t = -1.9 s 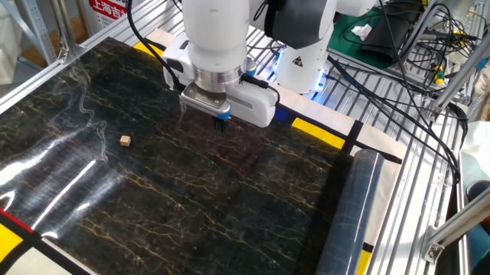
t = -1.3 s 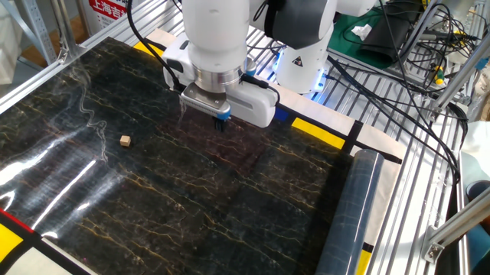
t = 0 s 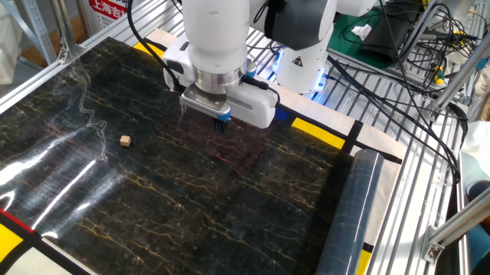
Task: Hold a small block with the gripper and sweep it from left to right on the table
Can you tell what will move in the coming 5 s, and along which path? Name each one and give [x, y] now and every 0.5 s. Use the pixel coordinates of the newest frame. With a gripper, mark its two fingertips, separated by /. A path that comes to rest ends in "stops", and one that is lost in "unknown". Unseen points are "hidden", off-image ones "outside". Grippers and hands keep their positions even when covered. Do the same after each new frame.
gripper: [221, 129]/[221, 129] [221, 130]/[221, 130] [221, 130]/[221, 130] [221, 130]/[221, 130] [221, 131]/[221, 131] [221, 131]/[221, 131] [222, 132]/[222, 132] [222, 135]/[222, 135] [218, 134]/[218, 134] [204, 137]/[204, 137] [184, 135]/[184, 135]

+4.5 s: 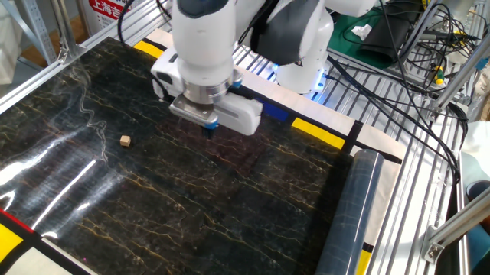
gripper: [210, 135]/[210, 135] [188, 135]/[188, 135] [181, 141]/[181, 141] [179, 142]/[179, 142] [184, 147]/[184, 147] [186, 150]/[186, 150] [186, 150]/[186, 150] [172, 148]/[172, 148] [149, 134]/[149, 134] [140, 120]/[140, 120] [140, 120]/[140, 120]

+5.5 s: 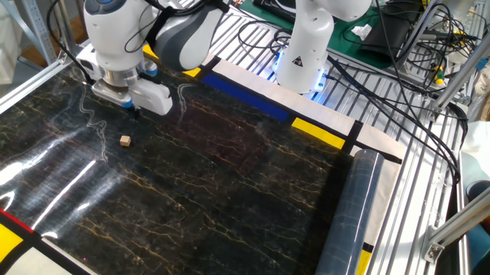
gripper: [135, 116]/[135, 116] [129, 109]/[129, 109] [133, 117]/[133, 117] [128, 126]/[128, 126] [128, 130]/[128, 130] [129, 130]/[129, 130] [126, 130]/[126, 130] stops

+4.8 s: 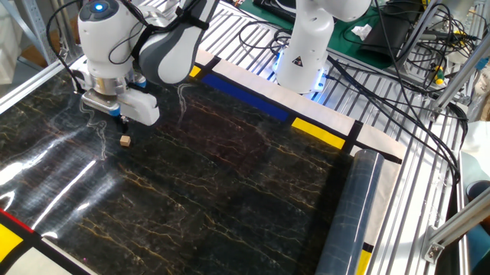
gripper: [125, 132]/[125, 132] [125, 132]/[125, 132] [127, 131]/[127, 131] [127, 130]/[127, 130] [129, 144]/[129, 144] [131, 143]/[131, 143] [133, 147]/[133, 147] [132, 148]/[132, 148] [129, 148]/[129, 148] stops

